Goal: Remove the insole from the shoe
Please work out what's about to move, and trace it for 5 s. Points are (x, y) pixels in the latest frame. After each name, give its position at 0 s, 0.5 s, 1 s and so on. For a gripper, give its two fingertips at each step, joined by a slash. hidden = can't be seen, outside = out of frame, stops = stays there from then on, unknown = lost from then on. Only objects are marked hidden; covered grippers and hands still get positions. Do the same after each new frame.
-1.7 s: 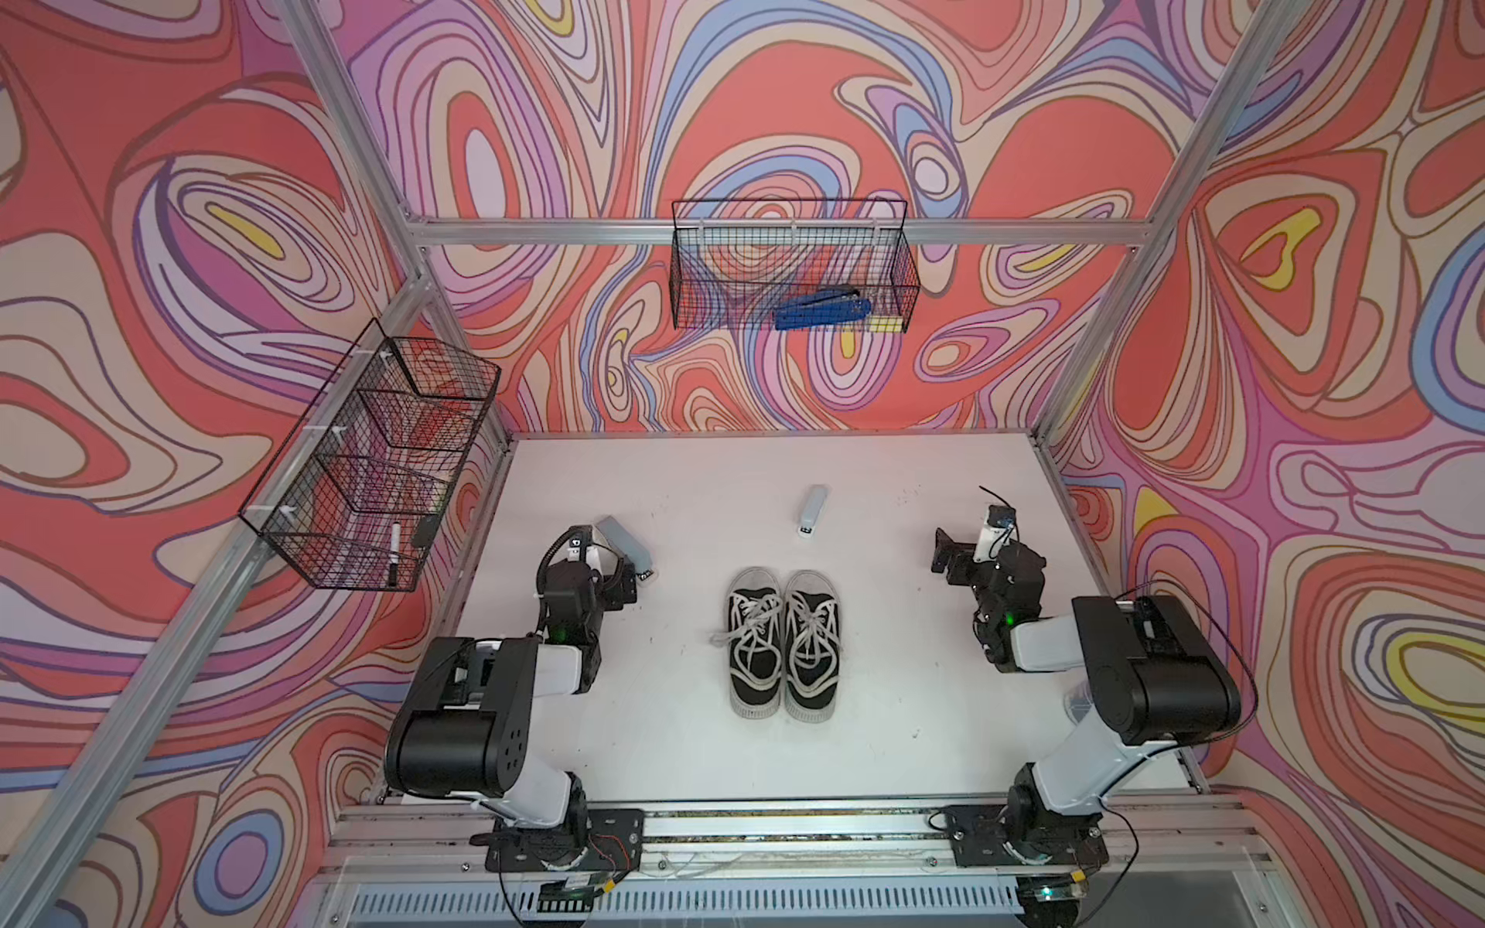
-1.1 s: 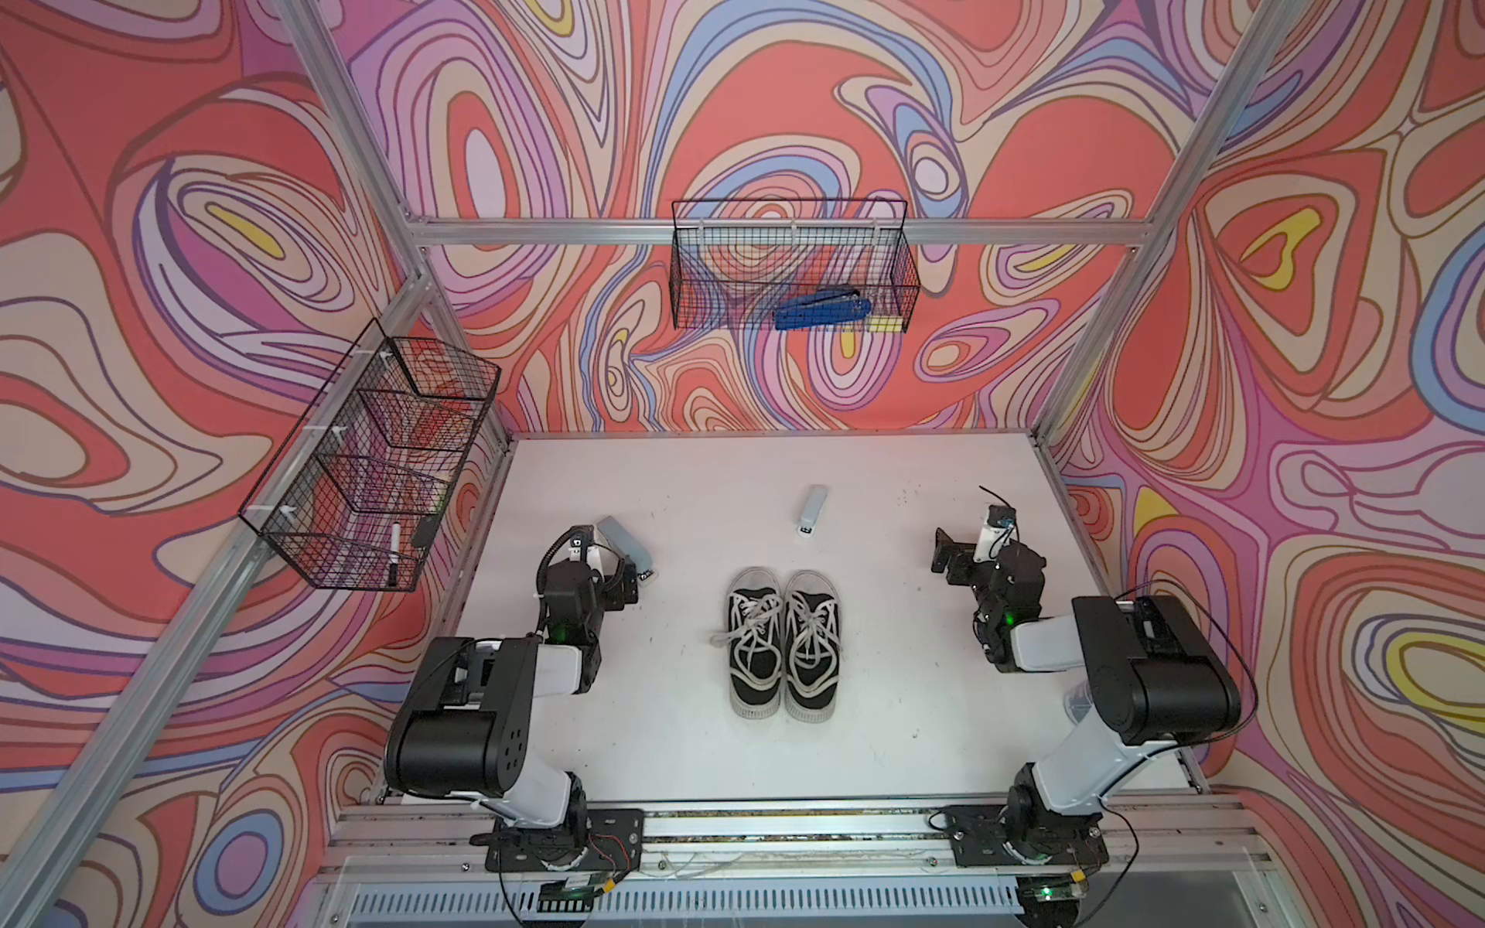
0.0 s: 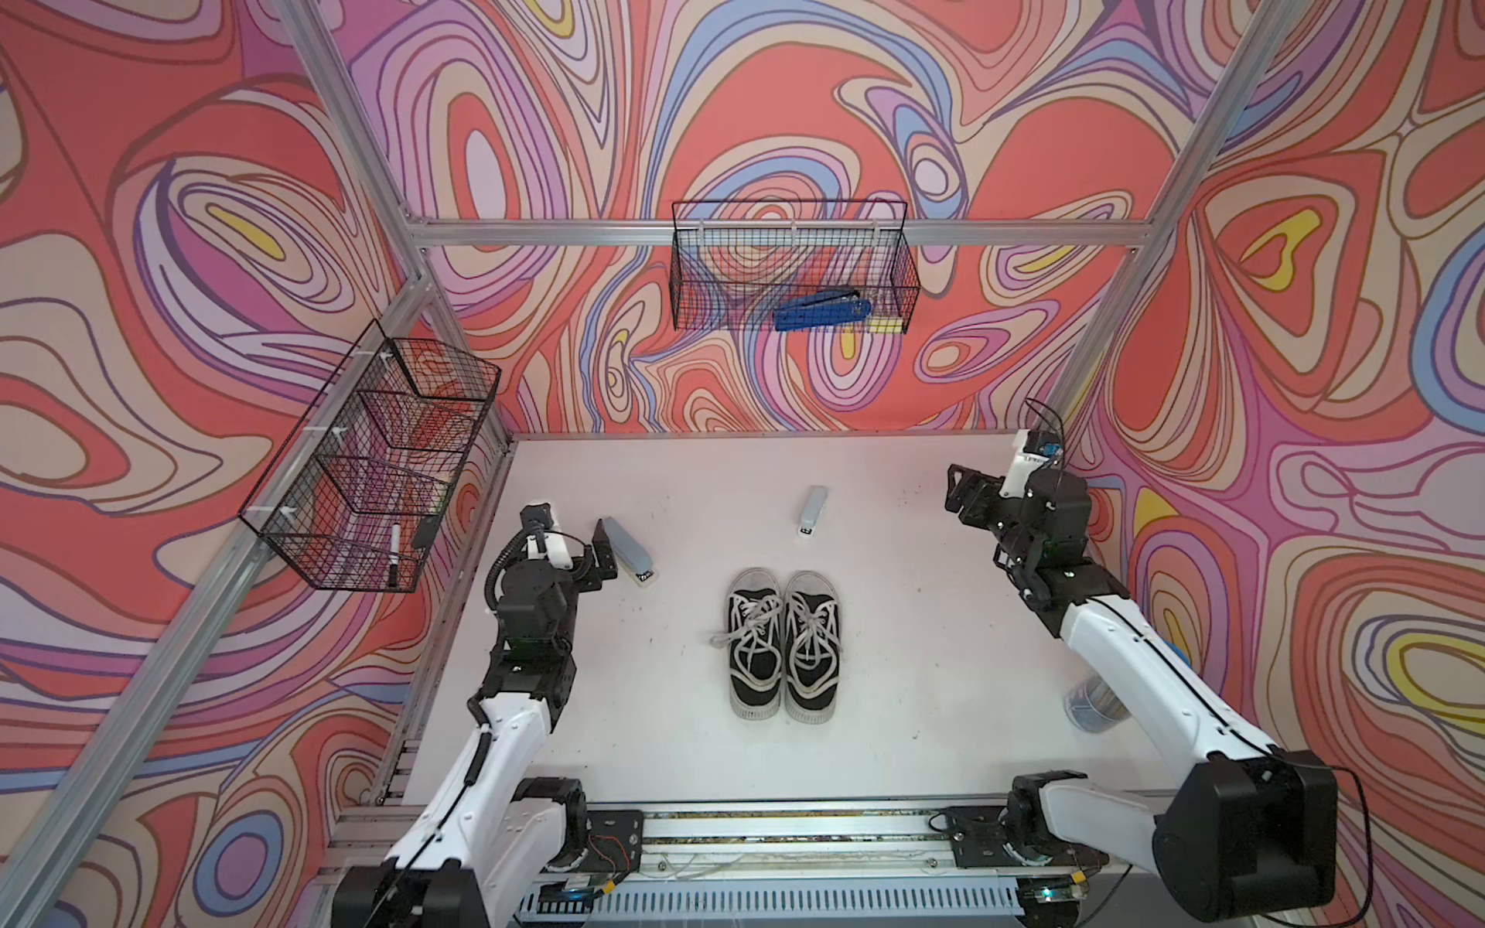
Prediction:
black sneaker with grey laces: (754, 643) (754, 643) (754, 643) (754, 643) (754, 643) (750, 629) (729, 584) (714, 564) stops
robot's left gripper: (538, 529)/(601, 522) (585, 602)/(631, 591) (647, 686)/(692, 675) (682, 674)/(724, 666) (720, 659)/(753, 656) (736, 659)/(737, 659) (706, 575)/(706, 575) (687, 561)/(707, 562) (702, 628)/(733, 629) (724, 684)/(759, 689) (752, 680)/(780, 684)
robot's right gripper: (950, 469)/(994, 481) (866, 606)/(899, 615) (814, 666)/(844, 668) (831, 648)/(831, 649) (840, 647)/(841, 647) (848, 650)/(849, 650) (849, 644)/(850, 644) (838, 647)/(839, 647) (814, 671)/(815, 671) (830, 638)/(847, 637) (832, 662)/(848, 658)

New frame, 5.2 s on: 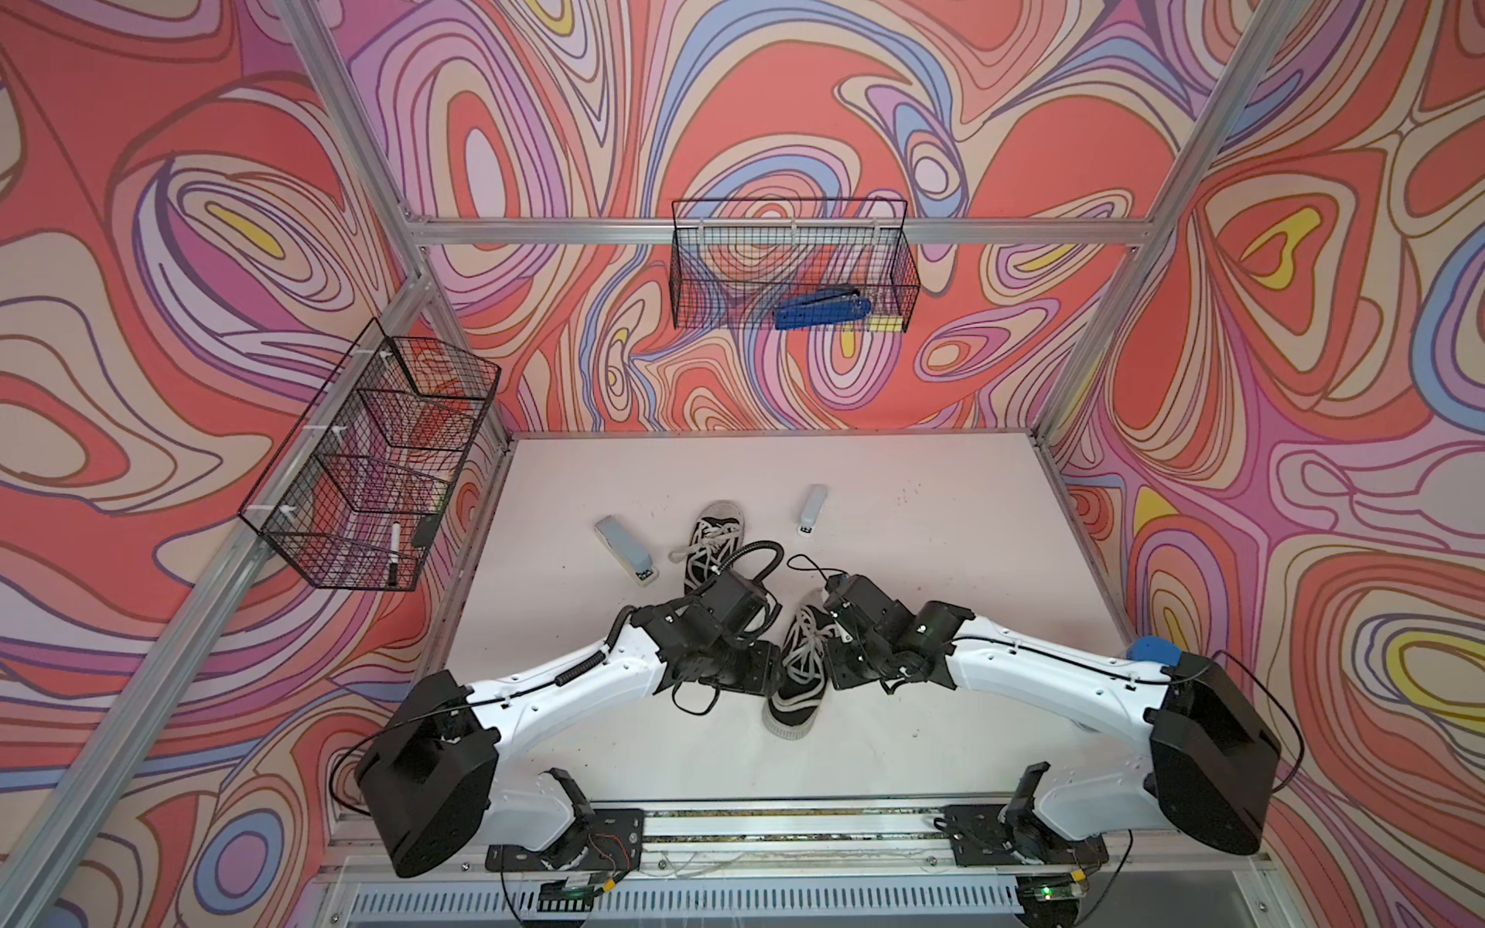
robot's left gripper: (758, 677)/(785, 681) (769, 679)/(784, 682) (773, 681)/(773, 681) (758, 674)/(758, 674) stops
robot's right gripper: (824, 667)/(841, 663) (822, 663)/(823, 663) (837, 645)/(837, 645) (862, 579)/(862, 579) (875, 545)/(875, 545) (890, 522)/(891, 522) (861, 556)/(886, 564) (873, 606)/(904, 618) (953, 543)/(986, 570) (874, 576)/(897, 586) (795, 648)/(812, 656)

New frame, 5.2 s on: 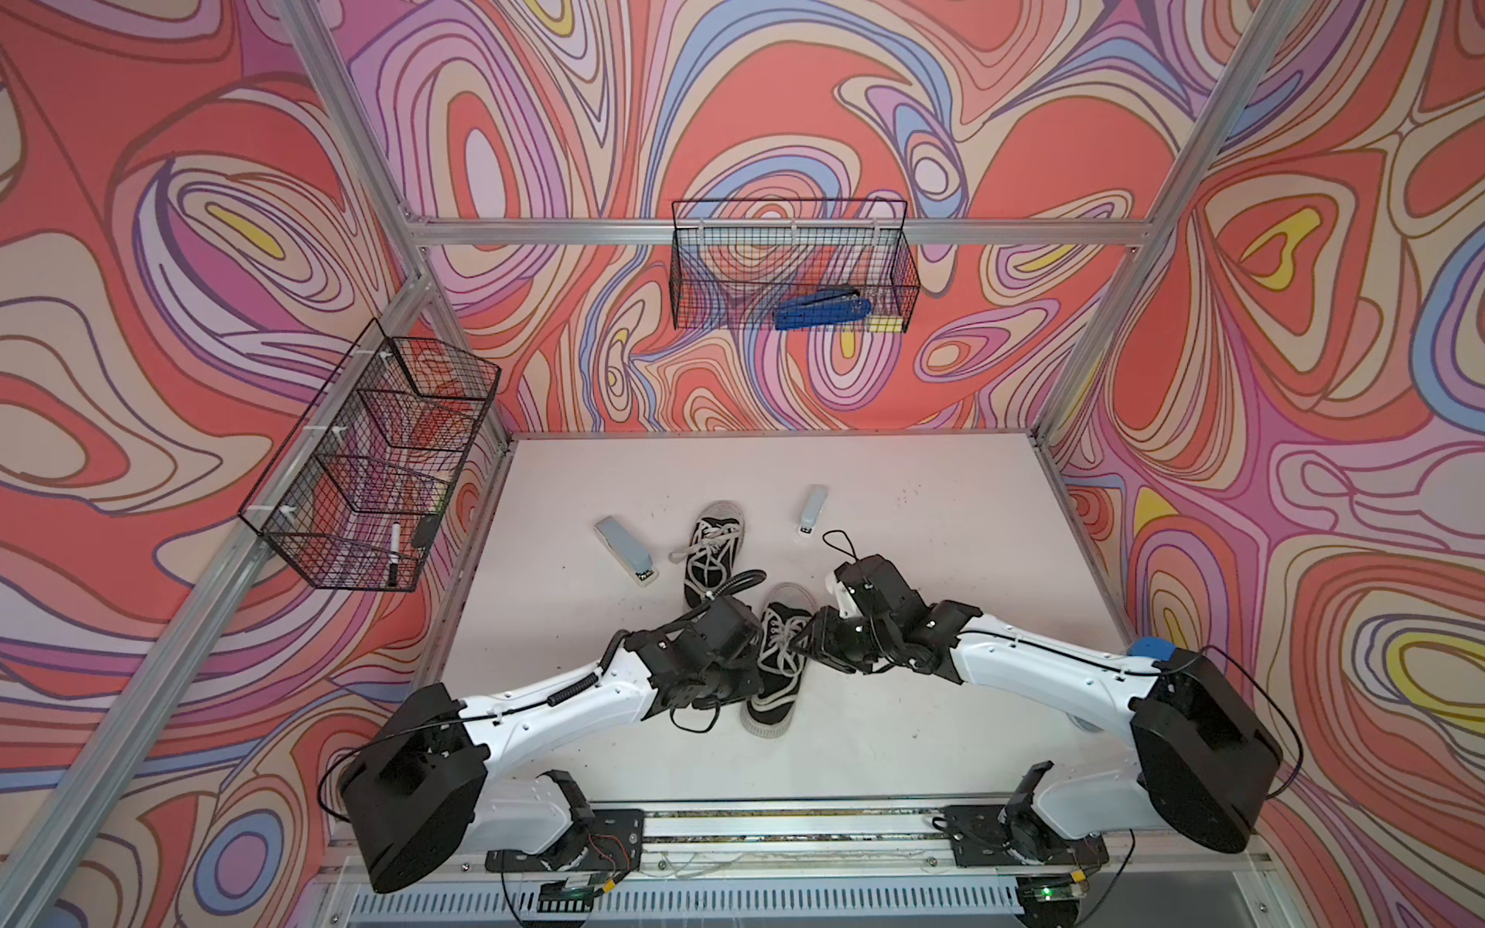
robot's right gripper: (790, 646)/(804, 653) (797, 648)/(798, 648) (768, 567)/(775, 574) (814, 540)/(841, 551) (792, 621)/(814, 631) (787, 631)/(790, 633) (807, 594)/(808, 594) (836, 491)/(836, 491) (783, 536)/(795, 540) (805, 618)/(821, 616) (780, 640)/(794, 639)

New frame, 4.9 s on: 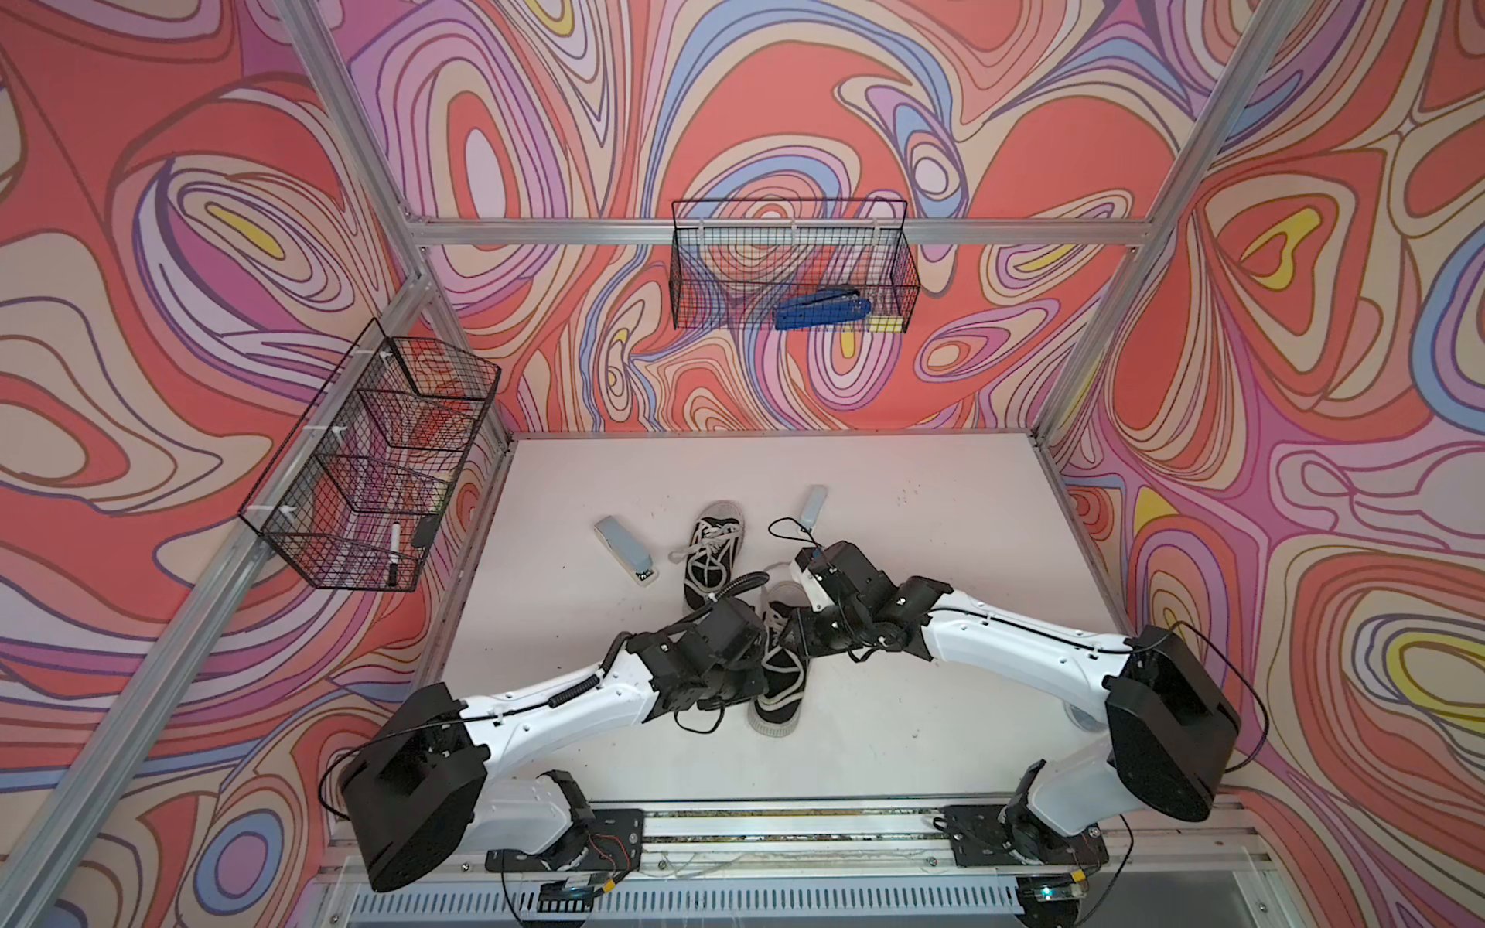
robot's right gripper: (780, 642)/(795, 639) (781, 638)/(795, 637) (788, 647)/(796, 645) (811, 640)/(811, 640) (798, 640)/(815, 639) (788, 643)/(804, 641) (794, 645)/(809, 644) (793, 643)/(806, 642) (809, 610)/(819, 608) (818, 611)/(839, 609) (803, 623)/(832, 621)

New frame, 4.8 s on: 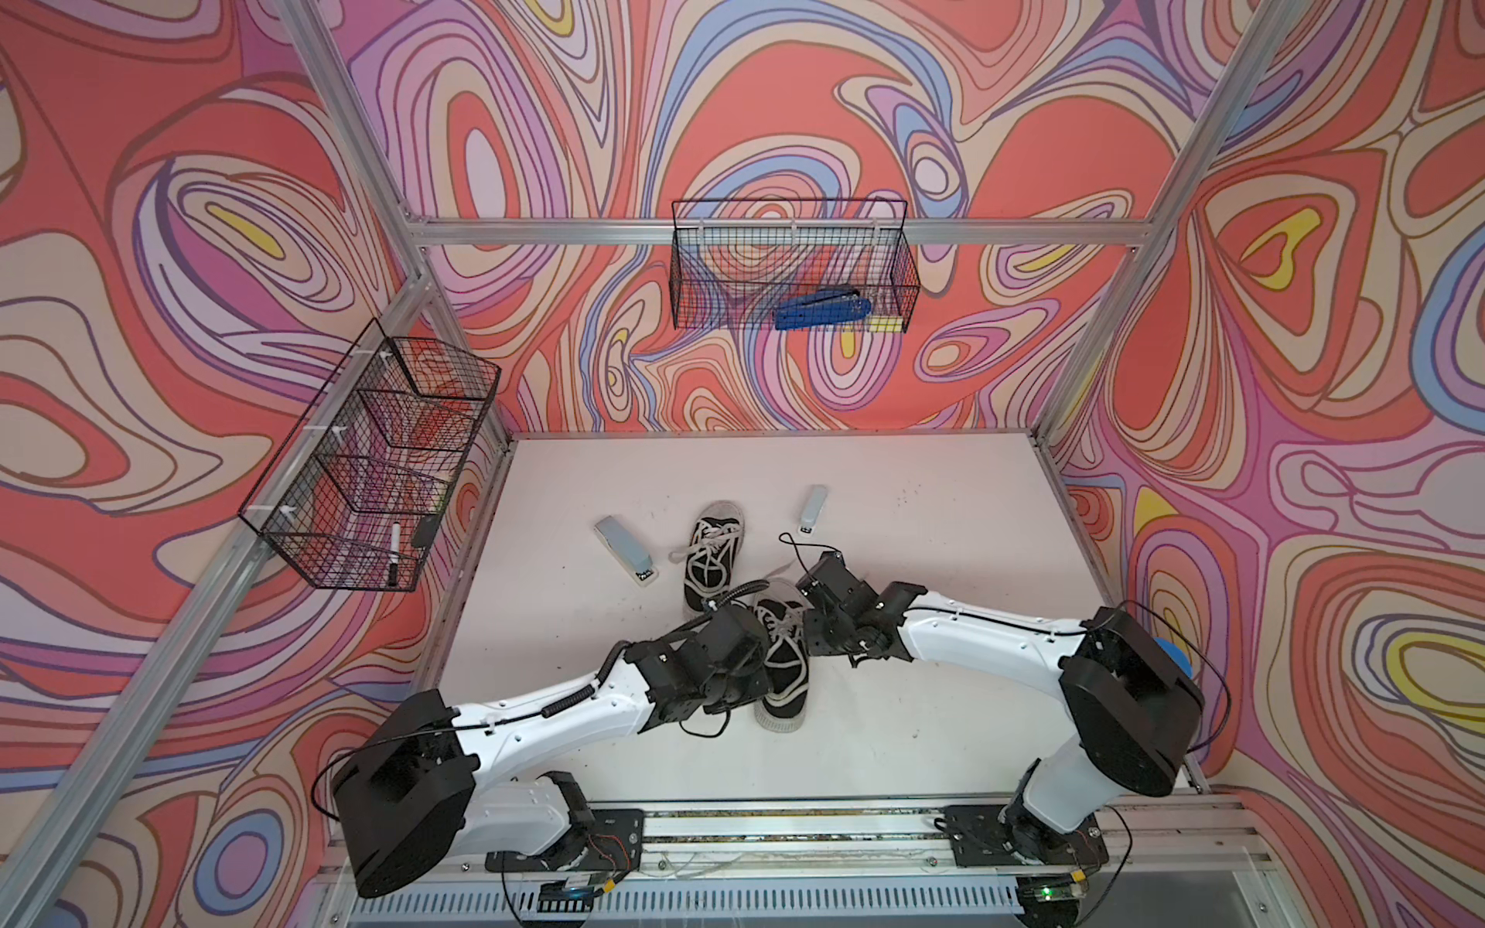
robot's left gripper: (766, 679)/(767, 679) (767, 679)/(767, 679) (767, 679)/(767, 679) (765, 680)/(765, 680) (760, 682)/(761, 682) (760, 682)/(761, 682) (760, 682)/(760, 682) (758, 683)/(758, 683) (727, 639)/(748, 636) (741, 638)/(780, 640) (761, 627)/(801, 629)
robot's right gripper: (806, 635)/(832, 633) (800, 626)/(827, 623) (802, 633)/(822, 629) (821, 636)/(832, 633) (824, 617)/(845, 614) (796, 626)/(819, 643) (800, 641)/(815, 657) (802, 640)/(803, 640) (794, 616)/(794, 616) stops

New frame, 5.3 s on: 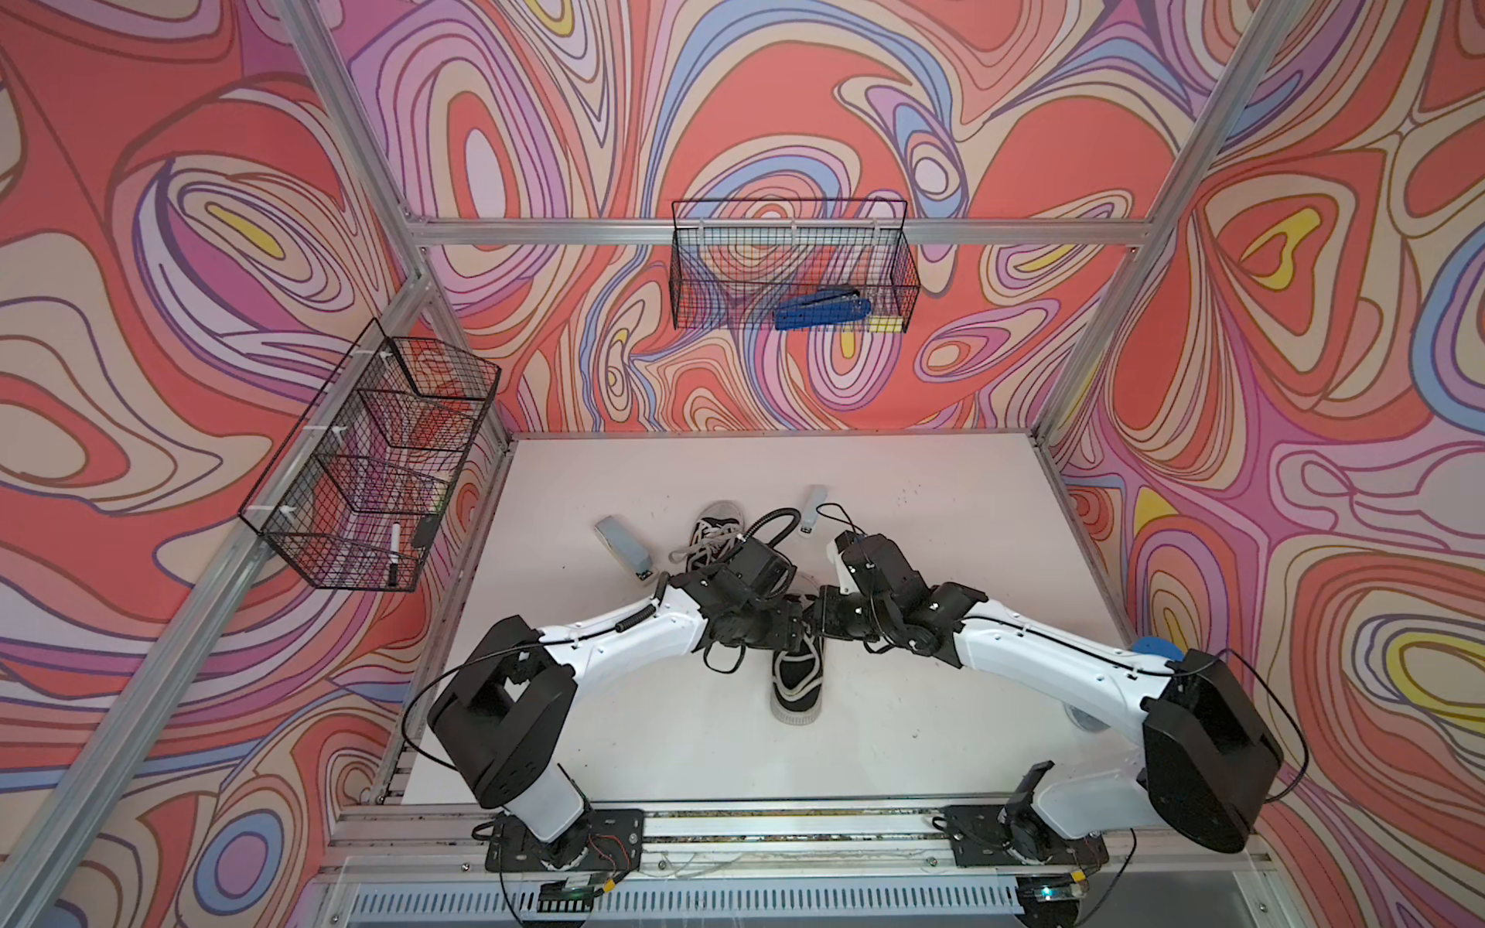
robot's left gripper: (763, 631)/(803, 633) (768, 618)/(806, 617) (768, 613)/(810, 612) (740, 575)/(782, 572) (718, 571)/(757, 565) (680, 562)/(719, 551) (604, 555)/(647, 534) (638, 570)/(680, 560) (733, 637)/(777, 643) (765, 651)/(801, 660) (781, 646)/(794, 650)
robot's right gripper: (803, 616)/(803, 616) (802, 616)/(802, 616) (805, 614)/(805, 614) (820, 630)/(821, 630) (840, 630)/(841, 630) (861, 643)/(861, 643) (862, 639)/(862, 639) (849, 632)/(875, 639) (819, 643)/(842, 649) (825, 652)/(827, 652) (828, 652)/(829, 652)

